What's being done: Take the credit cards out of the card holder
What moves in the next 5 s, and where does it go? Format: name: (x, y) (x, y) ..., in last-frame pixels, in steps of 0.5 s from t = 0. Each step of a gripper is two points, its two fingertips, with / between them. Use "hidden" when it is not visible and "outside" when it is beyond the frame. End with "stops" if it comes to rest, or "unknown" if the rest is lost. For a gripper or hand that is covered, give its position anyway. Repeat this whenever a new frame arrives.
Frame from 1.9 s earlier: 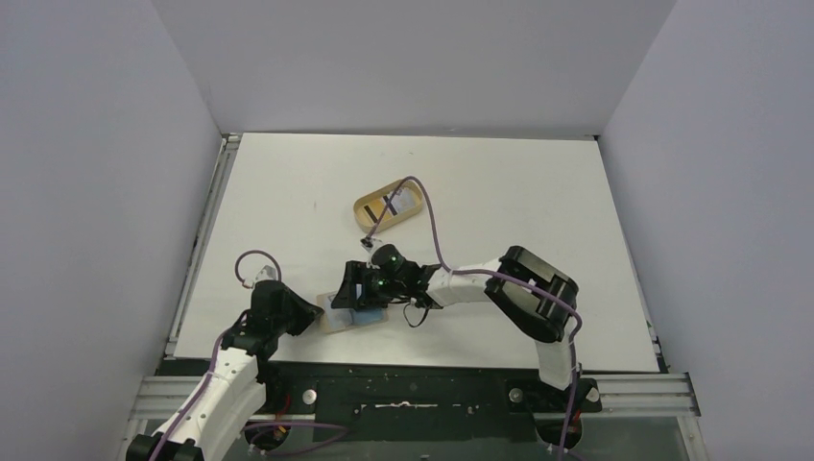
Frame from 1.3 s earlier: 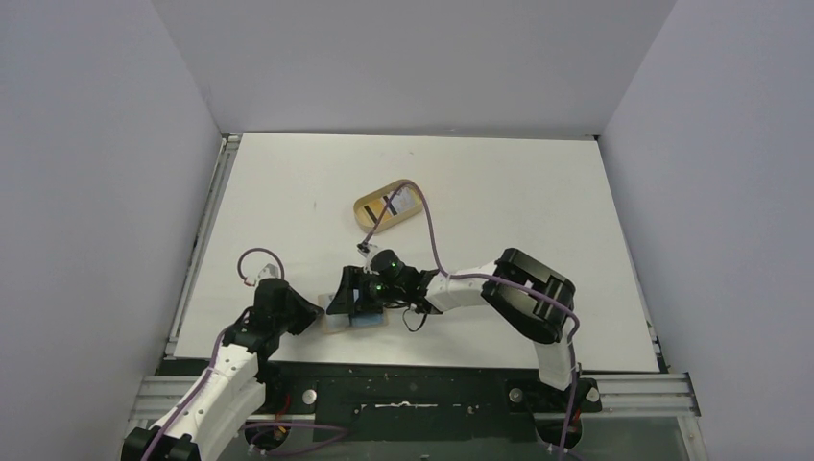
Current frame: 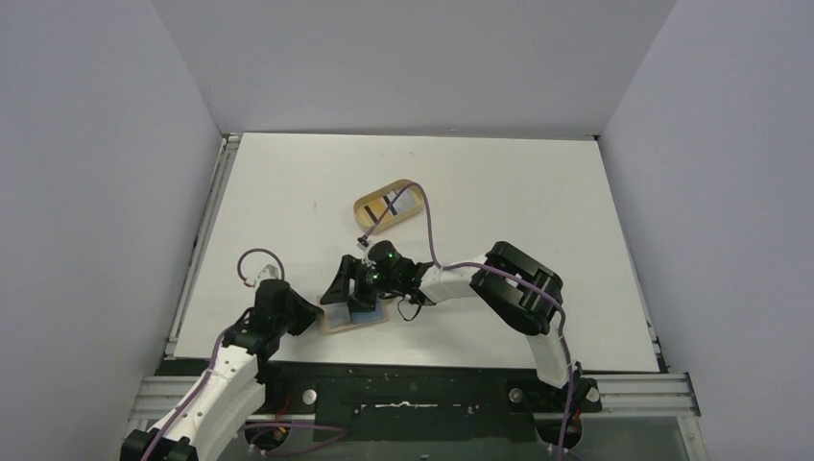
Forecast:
silver credit card: (338, 312) (341, 309) (347, 306) (356, 301) (377, 275) (396, 191) (400, 204) stops
robot's left gripper: (321, 312)/(321, 312) (321, 313)/(321, 313) (321, 313)/(321, 313) (321, 313)/(321, 313) (321, 314)/(321, 314) (321, 314)/(321, 314) (322, 314)/(322, 314) (322, 314)/(322, 314) (323, 313)/(323, 313) (321, 307)/(321, 307) (316, 285)/(316, 285)
robot's right gripper: (322, 302)/(337, 308) (328, 298)/(341, 305) (346, 310)/(351, 311) (352, 311)/(352, 311) (384, 284)/(384, 284) (401, 193)/(401, 193) (405, 205)/(405, 205) (409, 184)/(409, 184) (406, 192)/(408, 192) (410, 184)/(420, 185) (395, 183)/(407, 181)

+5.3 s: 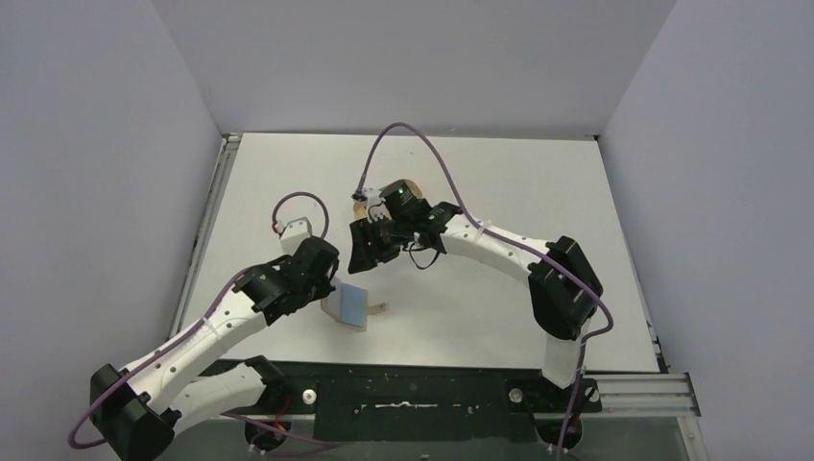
tan card holder: (345, 304) (338, 296) (342, 295) (353, 299) (369, 283) (380, 275) (383, 272) (382, 272) (379, 275) (376, 280) (374, 282)
robot's left gripper: (322, 283)/(322, 283) (315, 266)/(315, 266) (312, 292)/(312, 292) (322, 296)/(322, 296) (344, 281)/(344, 281) (352, 274)/(352, 274) (356, 272)/(356, 272) (354, 272)/(354, 272) (349, 276)/(349, 276) (346, 283)/(346, 283) (345, 285)/(345, 285)
robot's right gripper: (350, 268)/(361, 263) (338, 292)/(357, 282) (355, 268)/(377, 260) (344, 280)/(363, 277) (341, 280)/(358, 281) (357, 276)/(377, 277) (362, 274)/(382, 277) (353, 270)/(371, 276) (342, 268)/(357, 276) (348, 269)/(358, 279) (358, 271)/(361, 274)

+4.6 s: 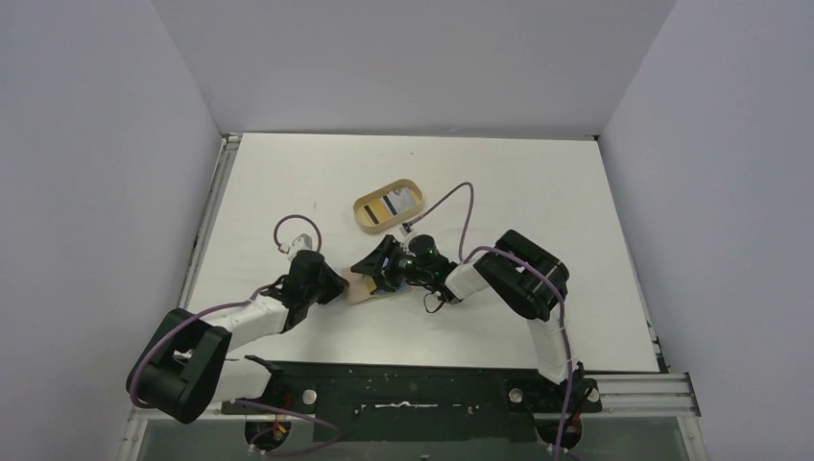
gold credit card: (366, 281) (368, 280) (373, 276) (388, 245) (383, 191) (379, 204) (375, 208) stops
robot's left gripper: (346, 284)/(346, 284) (345, 285)/(345, 285) (345, 286)/(345, 286) (340, 292)/(340, 292) (332, 295)/(341, 290) (317, 286)/(341, 272) (305, 268)/(334, 253) (302, 269)/(330, 254) (299, 269)/(328, 254) (297, 267)/(327, 253) (297, 256)/(327, 244)
robot's right gripper: (352, 268)/(360, 277) (359, 272)/(361, 274) (365, 276)/(365, 276) (399, 239)/(399, 239) (383, 185)/(383, 185) (376, 195)/(376, 195) (374, 203)/(374, 203) (373, 202)/(373, 202) (372, 208)/(376, 209) (370, 204)/(382, 205) (382, 197)/(395, 197)

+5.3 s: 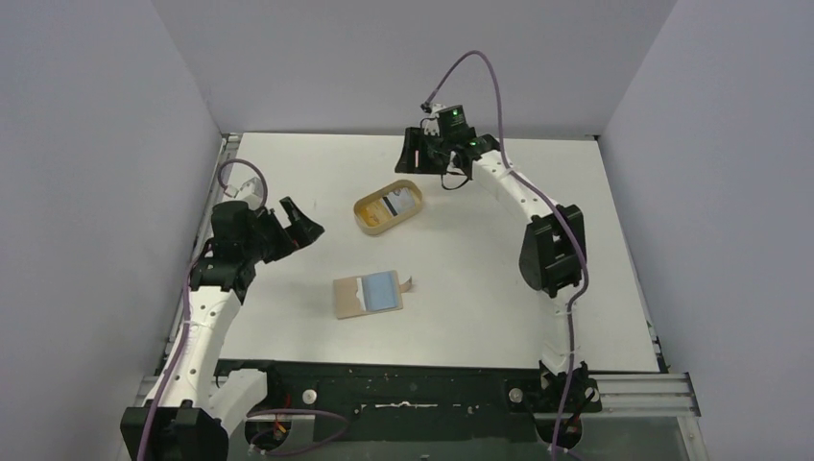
robot's left gripper: (293, 241)/(321, 228) (293, 249)/(322, 238) (310, 307)/(339, 292) (324, 299)/(350, 284) (342, 297)/(358, 287) (345, 294)/(345, 294) (362, 278)/(362, 278) (378, 279)/(387, 276) (383, 282)/(393, 277) (379, 282)/(388, 276) (377, 280)/(386, 274)
robot's right gripper: (396, 170)/(413, 170) (406, 212)/(428, 209) (390, 280)/(408, 276) (391, 285)/(401, 283) (407, 289)/(408, 289) (406, 290)/(407, 290) (400, 291)/(400, 291) (399, 291)/(399, 291) (401, 295)/(402, 295) (410, 298)/(410, 298) (397, 287)/(398, 287)

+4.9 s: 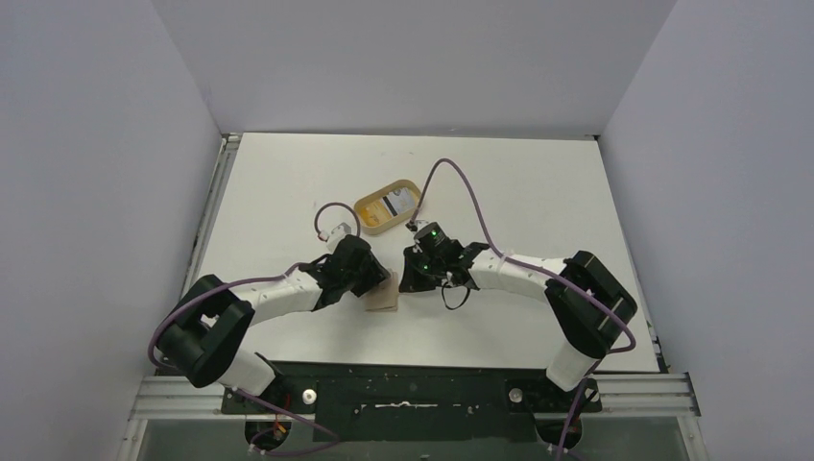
tan card holder: (382, 292) (369, 289) stops
robot's left gripper: (378, 281)/(387, 274) (372, 279)/(380, 273) (365, 276)/(372, 270) (365, 277)/(368, 273) (370, 280)/(370, 280) stops
robot's right gripper: (401, 290)/(402, 290) (383, 301)/(387, 301) (374, 306)/(395, 300) (424, 292)/(435, 290) (410, 287)/(418, 286) (394, 284)/(401, 282) (387, 285)/(394, 283) (382, 286)/(388, 284) (378, 287)/(384, 285) (375, 287)/(381, 286) (375, 290)/(388, 286)

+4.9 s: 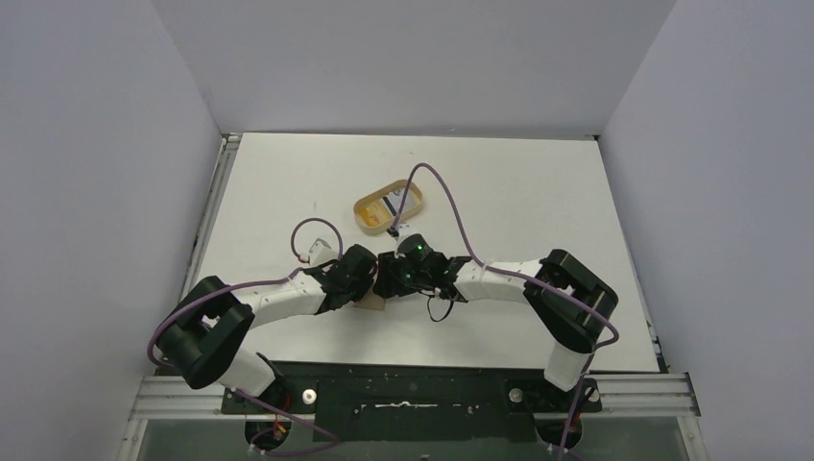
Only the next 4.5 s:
robot's left gripper: (370, 281)/(370, 281) (370, 281)/(370, 281) (369, 281)/(369, 281) (369, 281)/(369, 281) (369, 281)/(369, 281) (368, 282)/(368, 282) (367, 283)/(367, 283) (367, 283)/(367, 283) (363, 285)/(363, 285) (356, 290)/(356, 289)

